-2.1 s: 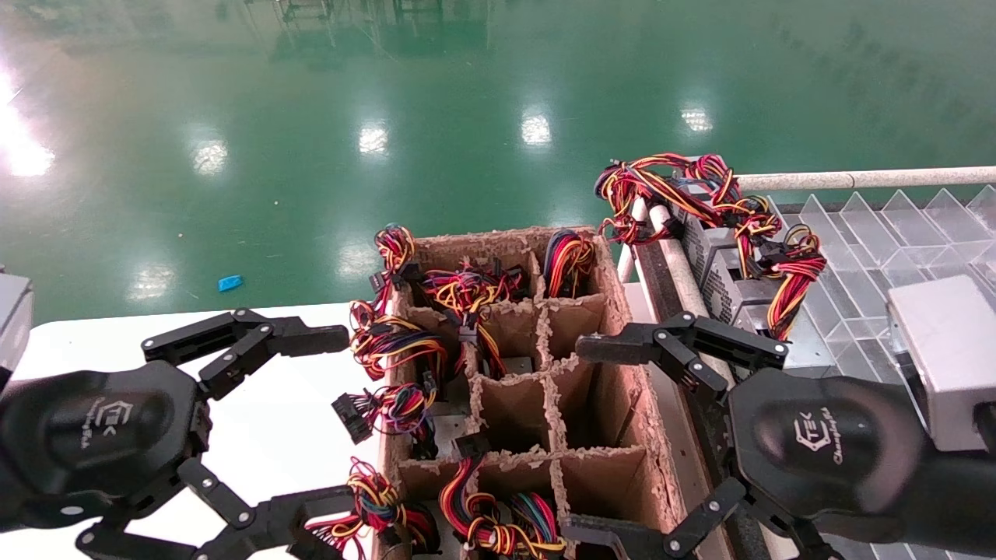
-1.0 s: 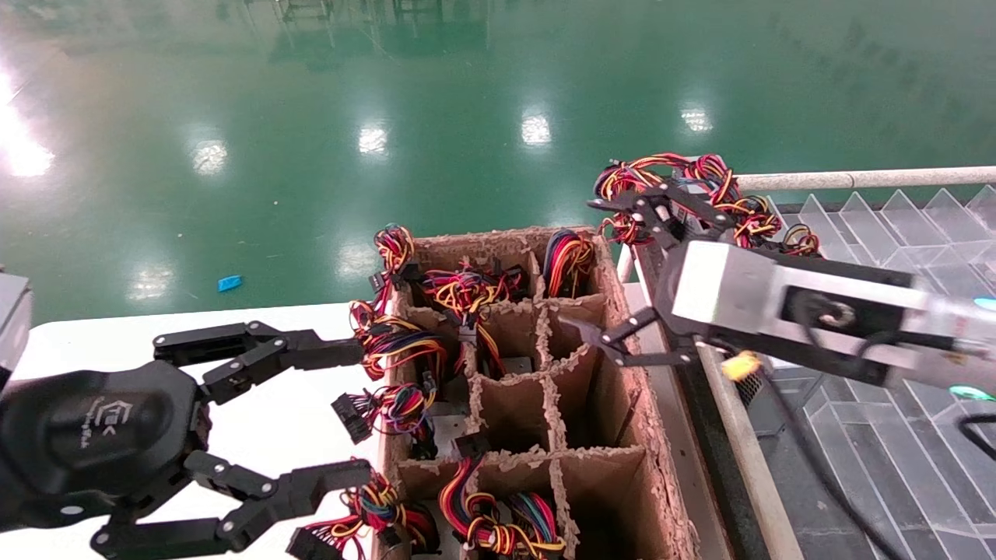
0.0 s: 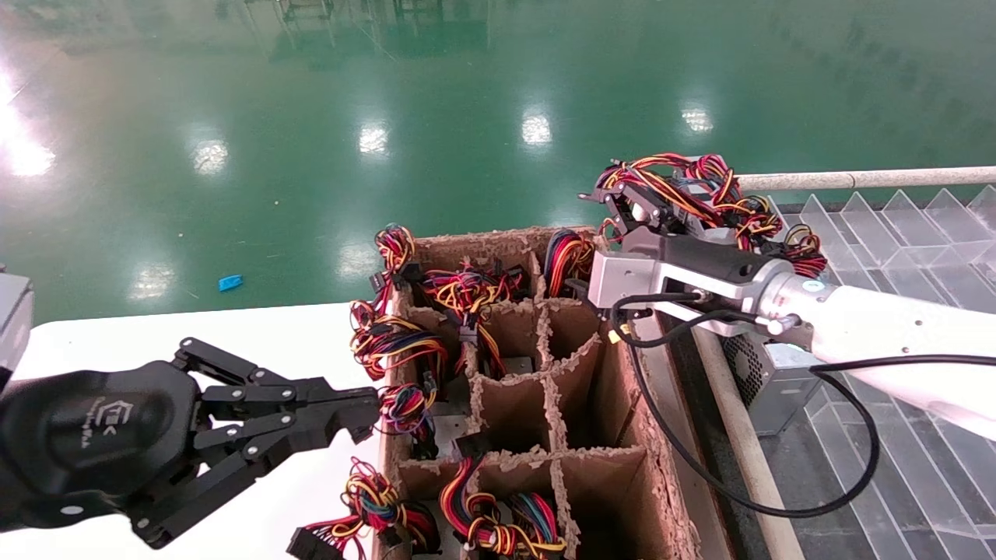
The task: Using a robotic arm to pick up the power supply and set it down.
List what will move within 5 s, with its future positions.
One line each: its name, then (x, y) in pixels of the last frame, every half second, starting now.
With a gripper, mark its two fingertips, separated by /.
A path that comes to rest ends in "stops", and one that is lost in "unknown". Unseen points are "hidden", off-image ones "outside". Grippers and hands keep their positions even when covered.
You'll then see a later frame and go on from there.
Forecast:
grey power supply with coloured cables: (566, 286) (566, 286) (566, 286) (565, 285) (562, 285) (564, 267) (571, 180) (647, 82) (763, 18) (867, 33) (913, 108)
robot's right gripper: (567, 293)/(575, 228) (568, 281)/(574, 219) (564, 278)/(570, 225) (560, 273)/(563, 244) (553, 257)/(555, 249) (553, 216)/(555, 211) (575, 78)/(578, 72) outside outside outside outside

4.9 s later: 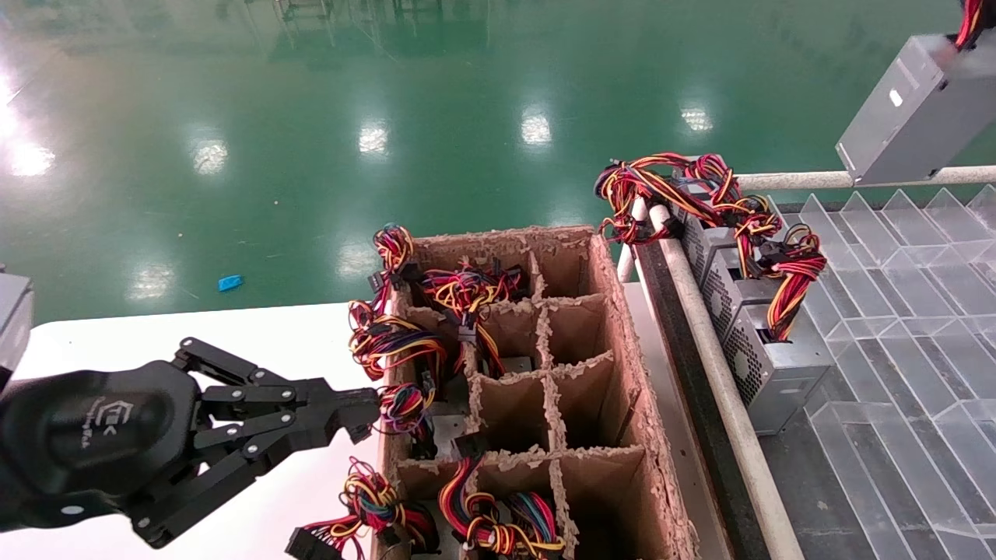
grey power supply with coloured cables: (924, 101) (868, 135) (809, 157) (815, 166) (862, 225) (915, 253) (891, 305) (900, 415) (882, 421) (862, 406) (847, 395)
robot's right gripper: outside outside (883, 31)/(886, 25) (908, 48)/(911, 42) (983, 83)/(988, 76) outside outside outside outside (987, 302)/(989, 295) (911, 266)/(914, 260)

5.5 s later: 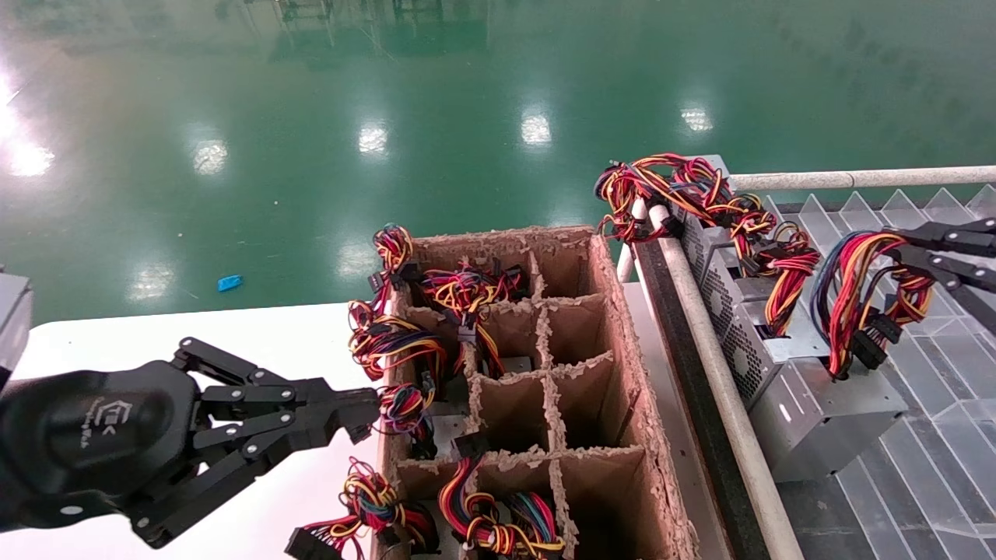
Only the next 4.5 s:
grey power supply with coloured cables: (831, 384) (827, 392) (830, 396) (838, 401) (844, 410) (848, 421) stops
robot's left gripper: (380, 414)/(379, 406) (380, 414)/(379, 406) (380, 414)/(379, 406) (380, 414)/(379, 406) (380, 414)/(379, 406) (380, 414)/(379, 406) (380, 414)/(379, 406) (379, 414)/(379, 406) (379, 422)/(378, 399) (373, 452)/(371, 374)
robot's right gripper: (877, 272)/(880, 267) (871, 289)/(874, 283) (871, 304)/(880, 287) (877, 334)/(899, 287) (917, 381)/(947, 304) (941, 394)/(974, 301) (880, 341)/(921, 249) (790, 386)/(817, 292) (708, 433)/(726, 329) (633, 490)/(641, 367)

